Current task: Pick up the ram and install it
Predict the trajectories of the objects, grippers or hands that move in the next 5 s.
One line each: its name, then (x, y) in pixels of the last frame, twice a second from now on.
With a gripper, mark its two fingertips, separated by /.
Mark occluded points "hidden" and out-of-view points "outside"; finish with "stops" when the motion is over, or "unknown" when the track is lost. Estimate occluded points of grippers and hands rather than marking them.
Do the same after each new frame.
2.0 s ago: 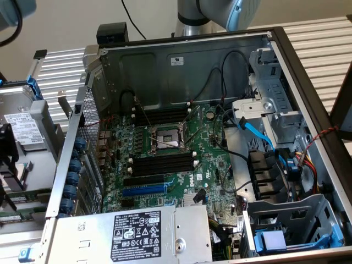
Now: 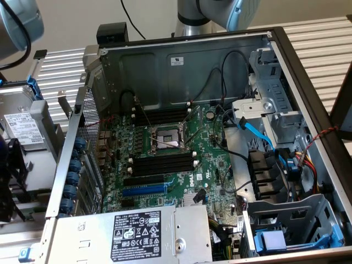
green RAM stick: (12, 216) (12, 216) (12, 216) (13, 215) (13, 214) (12, 213) (11, 208) (8, 200) (5, 193) (3, 183) (2, 171)
black two-finger gripper: (24, 220)/(29, 201) (25, 221)/(29, 204) (26, 221)/(28, 207) (27, 216)/(28, 210) (26, 212)/(26, 209) (23, 208)/(24, 206) (19, 203)/(20, 201) (13, 198)/(14, 195) (8, 193)/(8, 190) (2, 183)/(2, 180) outside

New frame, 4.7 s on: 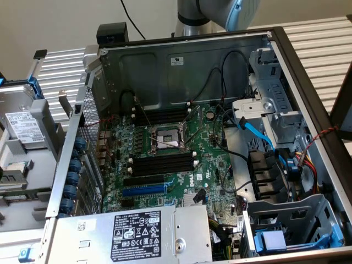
green RAM stick: (3, 178) (2, 167) (1, 155) (1, 143) (2, 133) (3, 123) (7, 112) (14, 101) (27, 96) (40, 93) (50, 92)
black two-finger gripper: (0, 178)/(1, 175) outside outside outside (0, 133)/(1, 130) (4, 125)/(5, 122) (10, 115)/(11, 113) (20, 104)/(21, 101) (34, 99)/(35, 96) (48, 96)/(49, 93) (58, 95)/(59, 92)

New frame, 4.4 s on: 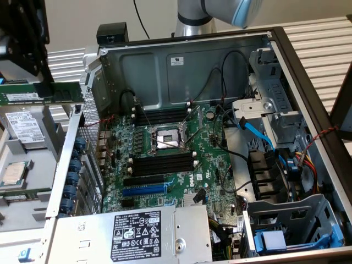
green RAM stick: (39, 94) (48, 92) (57, 91) (67, 89) (75, 87) (81, 84) (97, 82) (112, 80) (127, 79) (139, 77) (142, 72)
black two-finger gripper: (46, 96)/(47, 94) (56, 95)/(57, 92) (66, 93)/(67, 91) (75, 92)/(77, 89) (84, 90)/(85, 87) (91, 86)/(92, 83) (106, 85)/(107, 82) (122, 83)/(122, 81) (137, 82)/(137, 79) (149, 80)/(150, 77) (152, 76)/(152, 73)

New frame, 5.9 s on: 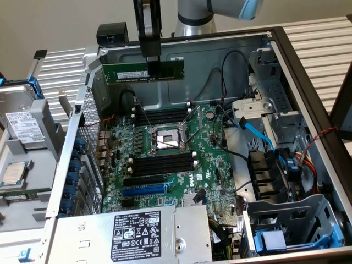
green RAM stick: (144, 71) (144, 71) (144, 67) (144, 64) (144, 63) (145, 64) (148, 68) (150, 71) (151, 74) (153, 77) (155, 80)
black two-finger gripper: (154, 74)/(155, 71) (154, 74)/(155, 71) (155, 71)/(155, 68) (155, 68)/(155, 65) (155, 66)/(155, 64) (157, 67)/(157, 64) (159, 70)/(159, 67) (161, 73)/(161, 71) (162, 76)/(162, 74) (164, 80)/(164, 77) (165, 83)/(165, 80)

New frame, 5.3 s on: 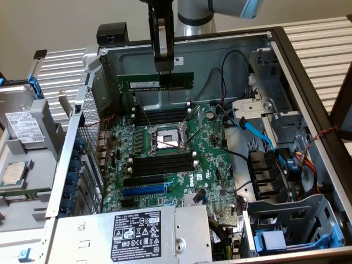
green RAM stick: (156, 82) (156, 86) (157, 91) (158, 95) (158, 100) (158, 105) (158, 109) (158, 112) (159, 116) (159, 118) (159, 120)
black two-finger gripper: (166, 85)/(166, 82) (166, 89)/(166, 86) (166, 94)/(166, 91) (167, 98)/(167, 96) (167, 103)/(167, 100) (167, 108)/(167, 105) (168, 111)/(168, 108) (168, 115)/(168, 112) (168, 118)/(168, 115) (168, 121)/(168, 118) (168, 122)/(168, 119)

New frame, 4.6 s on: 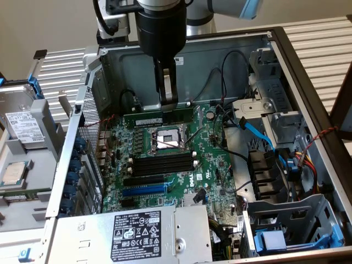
green RAM stick: (159, 119) (159, 120) (160, 123) (160, 128) (160, 133) (161, 138) (162, 144) (162, 146) (162, 148) (162, 150) (162, 152)
black two-finger gripper: (168, 121)/(168, 118) (168, 122)/(168, 119) (169, 125)/(169, 122) (169, 130)/(169, 127) (169, 135)/(169, 133) (170, 140)/(170, 138) (171, 145)/(171, 142) (171, 147)/(171, 145) (171, 150)/(171, 147) (171, 152)/(171, 149) (171, 154)/(171, 151)

